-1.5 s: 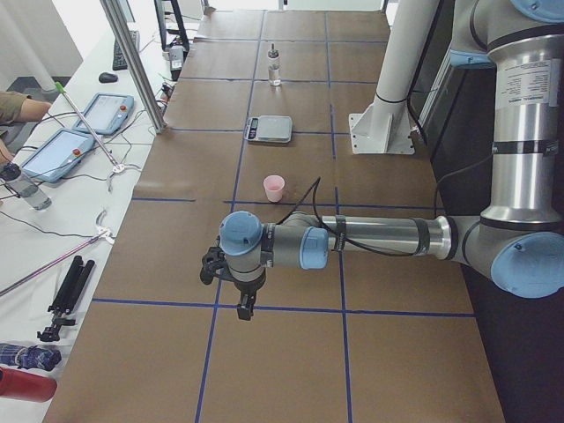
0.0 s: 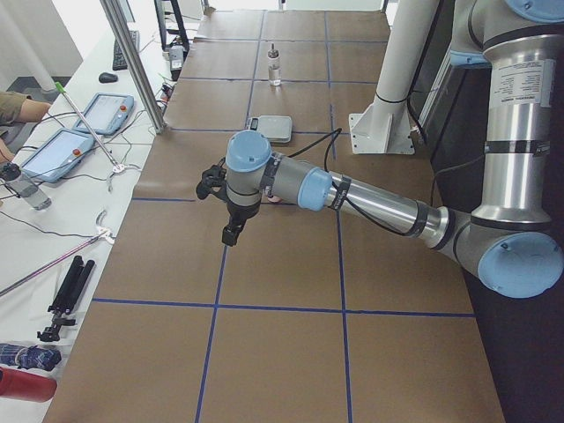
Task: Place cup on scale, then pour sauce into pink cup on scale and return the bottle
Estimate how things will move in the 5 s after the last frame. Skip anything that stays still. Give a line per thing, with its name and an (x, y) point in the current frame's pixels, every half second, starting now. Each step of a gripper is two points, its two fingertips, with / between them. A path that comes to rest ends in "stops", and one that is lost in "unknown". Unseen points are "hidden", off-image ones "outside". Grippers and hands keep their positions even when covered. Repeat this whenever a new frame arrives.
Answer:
pink cup: (274, 188) (274, 188) (274, 188) (274, 188) (274, 188) (274, 188) (274, 188) (274, 188) (274, 186) (273, 165) (272, 144)
robot's left gripper: (234, 246)/(249, 220) (235, 221)/(249, 196) (253, 208)/(259, 183) (269, 200)/(268, 177) (276, 197)/(274, 176) (274, 196)/(273, 176) (275, 202)/(274, 182) (276, 202)/(275, 183) (276, 201)/(276, 185) (276, 196)/(276, 194) (279, 175)/(279, 175)

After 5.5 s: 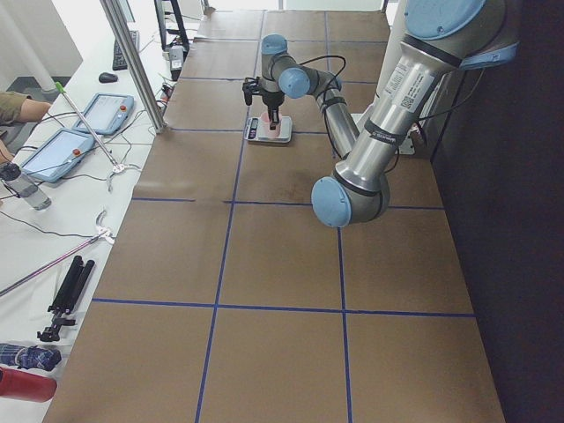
pink cup: (271, 124) (270, 113) (270, 111) (272, 114) (274, 118) (274, 118) (274, 118) (274, 118) (274, 118) hidden hidden
robot's left gripper: (274, 134)/(274, 134) (272, 113)/(271, 112) (275, 117)/(275, 117) (276, 121)/(276, 121) (277, 123)/(274, 116) (274, 120)/(269, 105) (269, 124)/(269, 107) (262, 135)/(265, 117) (251, 155)/(261, 138) (235, 182)/(252, 168) (219, 208)/(243, 196)
robot's right gripper: outside (280, 0)/outside (279, 1)/outside (279, 3)/outside (279, 5)/outside (284, 16)/(286, 10) (286, 31)/(289, 24) (291, 44)/(295, 37) (293, 47)/(295, 38) (295, 57)/(296, 47) (293, 64)/(293, 55)

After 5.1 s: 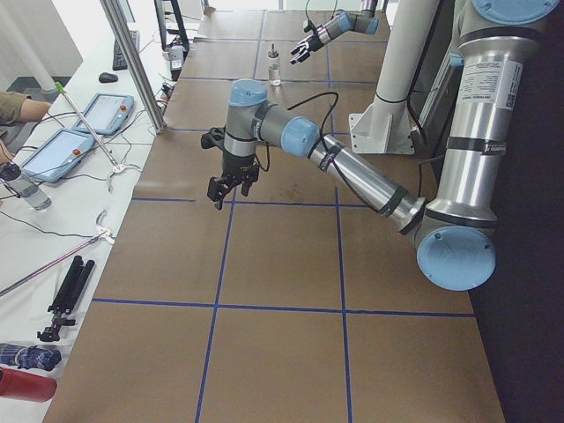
clear glass sauce bottle: (274, 67) (274, 67) (274, 67) (274, 67) (274, 67) (274, 67) (274, 67) (274, 67) (274, 66) (272, 59) (271, 51)
robot's left gripper: (217, 211)/(242, 199) (200, 248)/(228, 235) (192, 255)/(220, 242) (194, 267)/(222, 252) (201, 282)/(228, 265) (201, 286)/(227, 268) (200, 288)/(226, 271) (198, 287)/(225, 269) (196, 285)/(222, 267) stops
robot's right gripper: (292, 63)/(292, 55) (290, 62)/(291, 53) (289, 66)/(289, 56) (288, 71)/(288, 60) (287, 71)/(287, 60) (282, 73)/(282, 61) (279, 72)/(279, 60) (274, 76)/(275, 64) (270, 75)/(271, 64) (267, 65)/(266, 57) (267, 55)/(266, 47)

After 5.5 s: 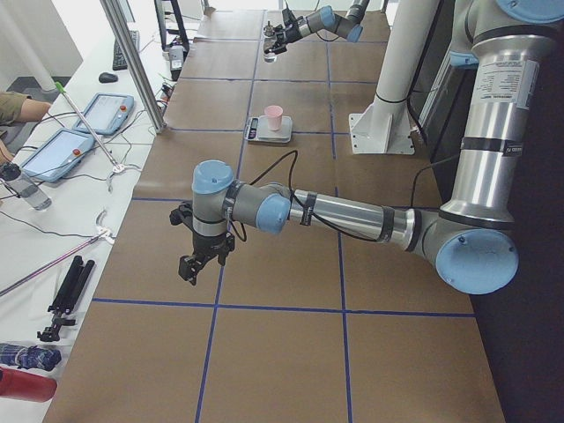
clear glass sauce bottle: (270, 44) (270, 51) (270, 57) (270, 62) (269, 66) (268, 69) (268, 70) (266, 71) stops
robot's right gripper: (266, 53)/(264, 43) (263, 60)/(261, 47) (266, 68)/(264, 55) (268, 72)/(266, 58) (266, 75)/(264, 61) (264, 75)/(262, 61) (263, 74)/(262, 61) (261, 78)/(259, 66) stops

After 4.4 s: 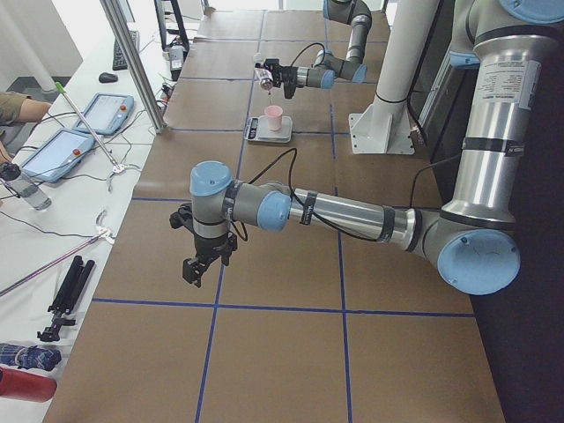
clear glass sauce bottle: (264, 74) (264, 74) (264, 74) (264, 74) (265, 74) (267, 74) (269, 74) (270, 73) (270, 72) (267, 65) (262, 55)
robot's left gripper: (198, 284)/(224, 265) (198, 284)/(224, 265) (198, 283)/(224, 264) (198, 282)/(224, 264) (198, 281)/(224, 262) (198, 280)/(224, 262) (201, 274)/(227, 256) (201, 271)/(227, 252) (201, 268)/(227, 250) stops
robot's right gripper: (259, 77)/(257, 67) (259, 77)/(257, 66) (259, 77)/(257, 66) (260, 77)/(258, 66) (261, 78)/(260, 67) (262, 80)/(261, 67) (264, 81)/(263, 68) (266, 81)/(265, 66) (267, 82)/(266, 68) (264, 69)/(264, 58) (257, 61)/(259, 55)

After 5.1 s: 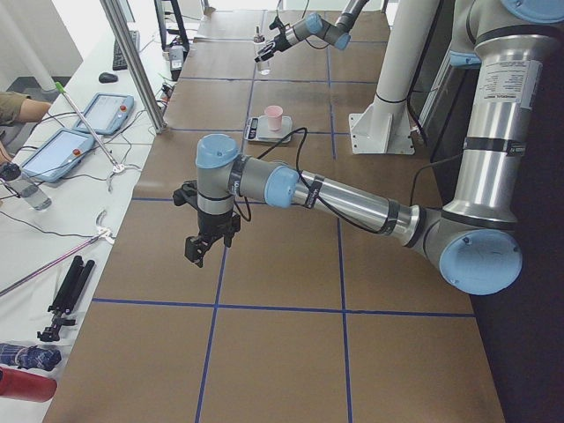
clear glass sauce bottle: (262, 54) (262, 55) (263, 56) (266, 58) (269, 60) (272, 62) (273, 63) stops
robot's right gripper: (257, 61)/(260, 55) (259, 62)/(262, 55) (258, 62)/(261, 55) (261, 66)/(264, 59) (265, 68)/(268, 61) (267, 69)/(270, 62) (269, 71)/(272, 63) stops

